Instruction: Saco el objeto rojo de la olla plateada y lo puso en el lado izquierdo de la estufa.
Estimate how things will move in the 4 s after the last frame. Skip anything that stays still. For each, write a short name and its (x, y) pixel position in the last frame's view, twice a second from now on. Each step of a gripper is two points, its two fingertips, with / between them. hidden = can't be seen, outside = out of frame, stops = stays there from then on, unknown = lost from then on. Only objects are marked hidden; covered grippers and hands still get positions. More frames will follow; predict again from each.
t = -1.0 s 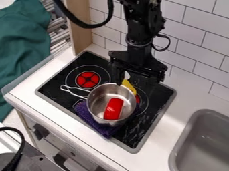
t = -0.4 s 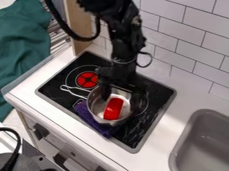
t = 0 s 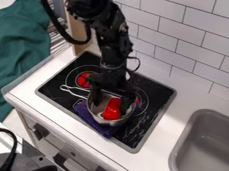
red toy sushi: (113, 109) (110, 102) (97, 82) (79, 72) (70, 76) (60, 80) (55, 83) (57, 83) (57, 82)
black robot gripper: (96, 105)/(124, 114) (99, 100)/(122, 107) (87, 78)/(108, 85) (69, 69)/(90, 74) (61, 73)/(80, 78) (53, 77)/(70, 82) (47, 79)/(66, 85) (51, 58)/(72, 67) (63, 47)/(85, 55)

